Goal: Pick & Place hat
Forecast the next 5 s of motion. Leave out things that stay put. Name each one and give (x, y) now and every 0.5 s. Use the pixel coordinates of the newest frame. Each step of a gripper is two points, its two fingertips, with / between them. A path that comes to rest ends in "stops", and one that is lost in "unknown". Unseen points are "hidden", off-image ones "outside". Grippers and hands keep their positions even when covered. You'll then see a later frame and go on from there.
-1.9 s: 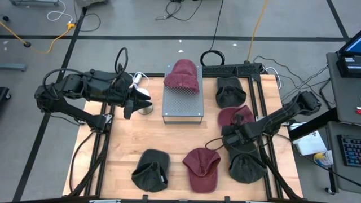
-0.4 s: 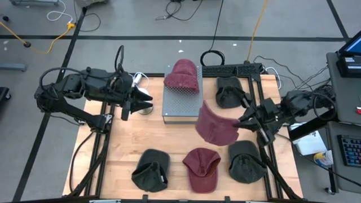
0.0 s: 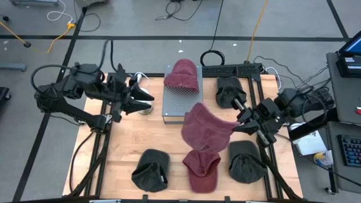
maroon baseball cap: (207, 129) (191, 127) (188, 128) (188, 129) (186, 128) (177, 109) (165, 94) (155, 88) (157, 85) (167, 83) (177, 81)
robot's left gripper: (154, 99)/(152, 106) (161, 97)/(157, 106) (175, 102)/(170, 114) (179, 113)/(174, 120) (175, 118)/(174, 118) (166, 97)/(166, 97) (147, 74)/(147, 74) (140, 76)/(140, 76) (139, 74)/(139, 74) (146, 69)/(146, 69) (161, 70)/(161, 70)
robot's right gripper: (232, 128)/(232, 127) (217, 120)/(217, 119) (213, 119)/(212, 119) (212, 119)/(212, 119) (210, 117)/(208, 115) (211, 112)/(205, 104) (206, 97)/(207, 89) (200, 100)/(203, 91) (195, 101)/(200, 89) (190, 108)/(192, 96) (192, 107)/(193, 96)

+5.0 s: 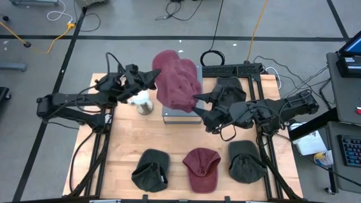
maroon baseball cap: (177, 81) (179, 84) (181, 85) (182, 88) (190, 85) (194, 76) (186, 69) (183, 65) (182, 62) (181, 59) (180, 64)
robot's left gripper: (161, 70)/(161, 70) (165, 73)/(165, 73) (166, 74)/(166, 74) (167, 78)/(165, 77) (165, 91)/(159, 91) (158, 98)/(150, 100) (154, 101)/(145, 103) (153, 103)/(144, 104) (151, 107)/(142, 108) (151, 108)/(142, 110) (151, 110)/(141, 111)
robot's right gripper: (192, 107)/(193, 96) (194, 103)/(195, 94) (195, 100)/(195, 99) (198, 91)/(198, 90) (206, 77)/(206, 77) (207, 61)/(207, 61) (193, 53)/(193, 53) (185, 42)/(185, 42) (182, 47)/(182, 47) (184, 47)/(184, 47) (184, 51)/(184, 51)

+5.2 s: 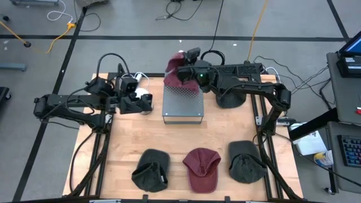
maroon baseball cap: (179, 66) (180, 72) stops
robot's left gripper: (151, 110)/(142, 111) (154, 112)/(145, 114) (154, 112)/(145, 114) (154, 112)/(145, 114) (154, 112)/(145, 114) (154, 112)/(145, 114) (154, 113)/(145, 114) (155, 110)/(147, 110) (159, 103)/(152, 103) (160, 104)/(154, 104) (160, 105)/(154, 106)
robot's right gripper: (184, 53)/(184, 53) (183, 64)/(183, 64) (183, 69)/(183, 67) (182, 78)/(182, 72) (178, 90)/(179, 83) (177, 118)/(178, 110) (183, 141)/(187, 132) (197, 175)/(200, 169) (209, 188)/(215, 185) (219, 189)/(225, 188) (216, 182)/(221, 182)

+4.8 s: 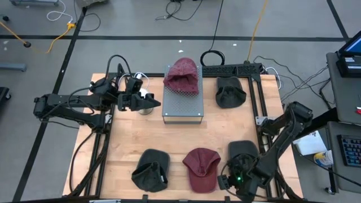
maroon baseball cap: (202, 169) (202, 169) (201, 169) (196, 157) (196, 133) (196, 109) (186, 110) (177, 119) (175, 125) (175, 127) (172, 118)
robot's left gripper: (160, 105)/(154, 106) (160, 105)/(154, 106) (160, 105)/(154, 107) (159, 109)/(152, 110) (159, 105)/(153, 110) (161, 97)/(158, 102) (155, 94)/(156, 98) (163, 106)/(164, 111) (166, 115)/(167, 119) (166, 117)/(166, 117) (169, 110)/(169, 111)
robot's right gripper: (219, 184)/(225, 183) (213, 175)/(218, 175) (213, 174)/(214, 174) (210, 161)/(210, 161) (211, 129)/(212, 129) (211, 112)/(211, 112) (203, 112)/(203, 111) (196, 117)/(196, 116) (196, 120)/(196, 119) (196, 120)/(196, 119) (200, 129)/(202, 122)

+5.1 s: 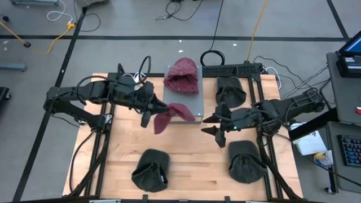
maroon baseball cap: (171, 116) (165, 101) (170, 72) (177, 59) (182, 58) (183, 65) (185, 71) (185, 74) stops
robot's left gripper: (169, 108)/(169, 109) (163, 83)/(163, 85) (162, 52)/(162, 54) (171, 36)/(172, 37) (173, 31)/(174, 32) (179, 43)/(180, 44) (181, 59)/(182, 60) (186, 76)/(186, 77) (186, 81)/(187, 84) (182, 76)/(188, 84) (178, 76)/(184, 87)

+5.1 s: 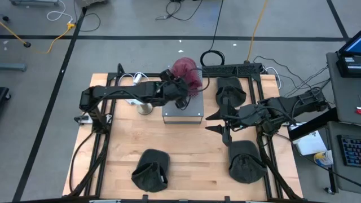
robot's left gripper: (177, 78)/(183, 89) (181, 102)/(184, 112) (176, 106)/(176, 118) (170, 113)/(169, 124) (160, 111)/(158, 122) (160, 111)/(158, 121) (160, 110)/(158, 120) (160, 108)/(159, 118) (160, 108)/(159, 119) stops
robot's right gripper: (206, 127)/(206, 120) (205, 126)/(206, 119) (205, 126)/(206, 119) (205, 126)/(206, 119) (204, 123)/(208, 113) (214, 87)/(221, 82) (233, 61)/(243, 60) (242, 61)/(253, 60) (236, 68)/(246, 67) (236, 81)/(245, 81) (233, 87)/(239, 87)

